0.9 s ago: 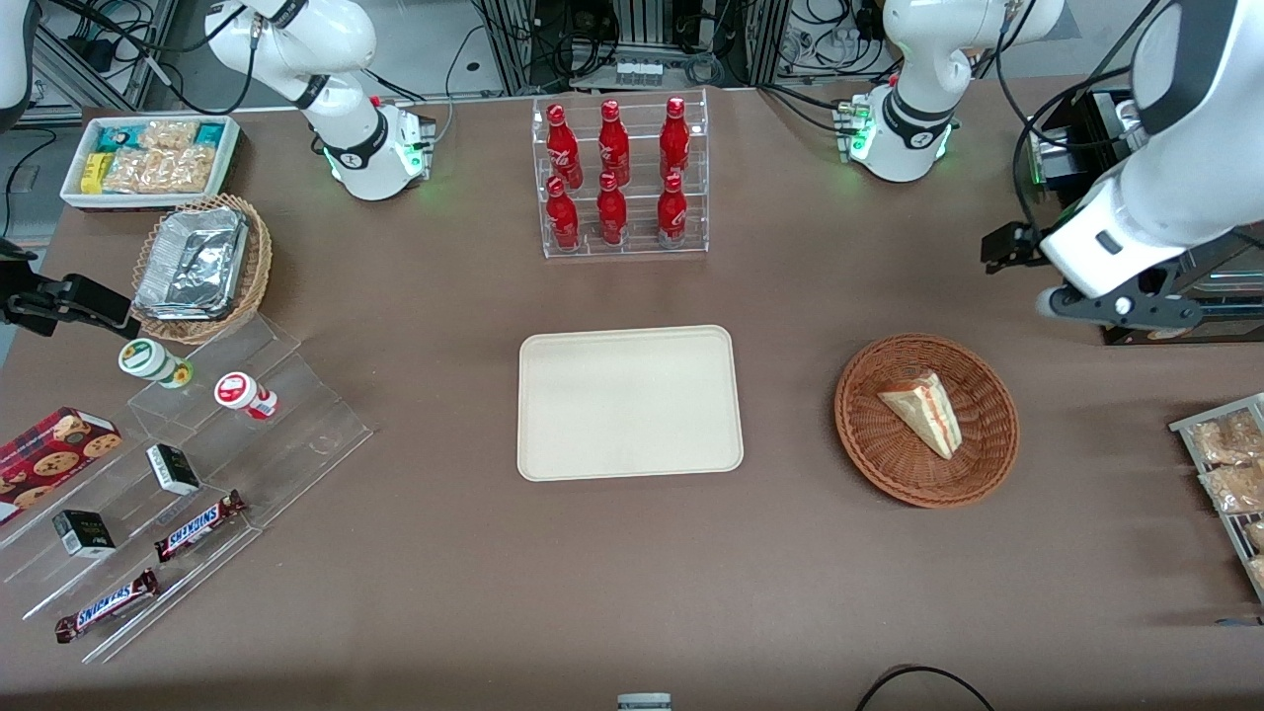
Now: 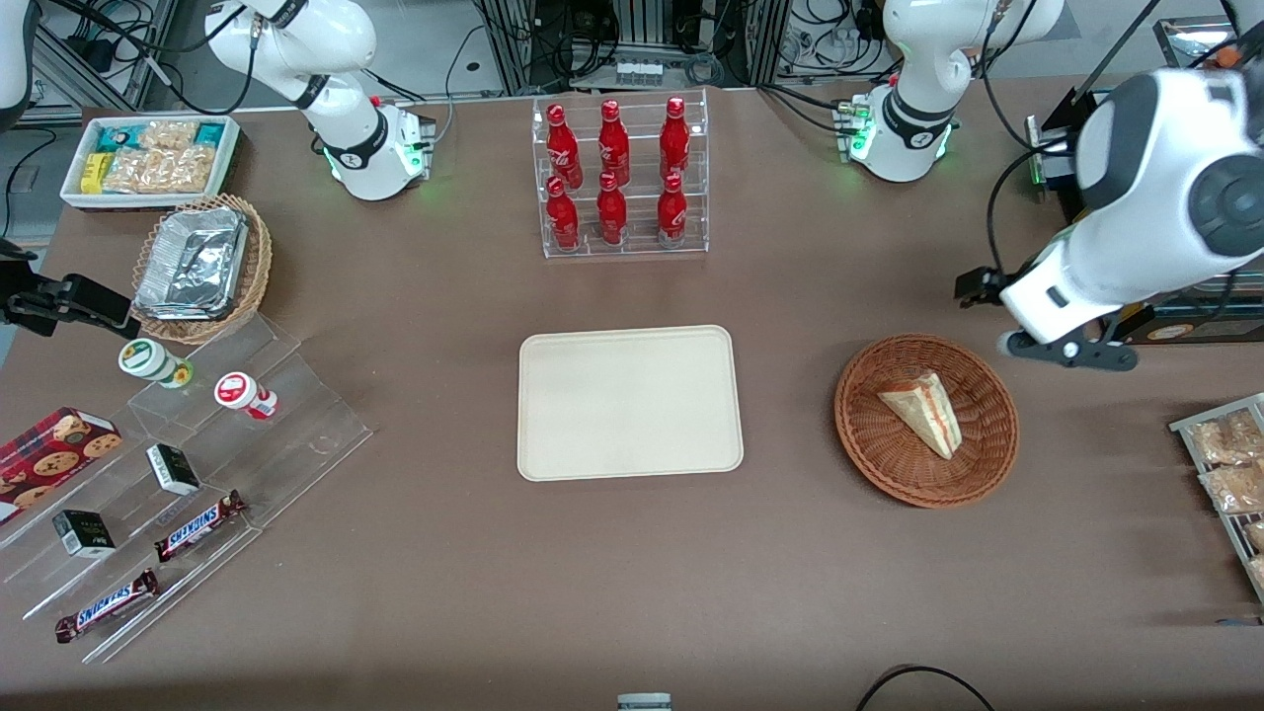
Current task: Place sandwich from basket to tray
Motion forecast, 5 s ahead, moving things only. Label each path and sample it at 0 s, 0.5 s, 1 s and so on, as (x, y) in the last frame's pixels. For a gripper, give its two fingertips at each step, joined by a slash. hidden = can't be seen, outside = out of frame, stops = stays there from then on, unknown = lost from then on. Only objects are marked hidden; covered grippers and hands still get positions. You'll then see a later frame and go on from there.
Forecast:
triangular sandwich: (924, 411) (924, 411) (924, 411) (924, 411) (921, 411) (919, 411) (893, 410) (772, 407) (674, 401) (633, 398) (628, 397)
gripper: (966, 300)/(1037, 309) (935, 338)/(999, 346) (923, 385)/(975, 364) (915, 403)/(953, 370) (903, 408)/(939, 376) (912, 400)/(925, 389) (896, 387)/(904, 382) (764, 376)/(773, 373) (658, 377)/(666, 375) (619, 369)/(627, 367) (610, 378)/(636, 371)

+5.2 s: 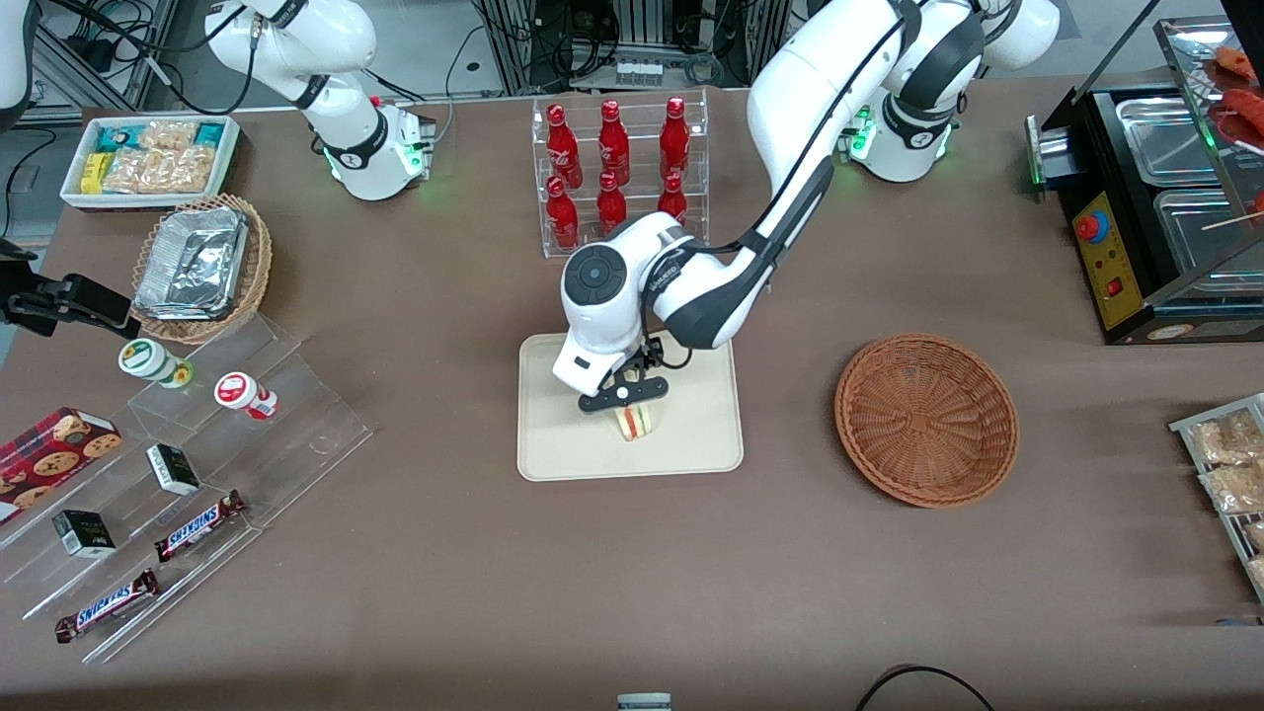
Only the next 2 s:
gripper: (600, 383)/(641, 373) (633, 385)/(691, 373) (767, 389)/(832, 388) (878, 369)/(947, 375) (963, 334)/(1036, 347)

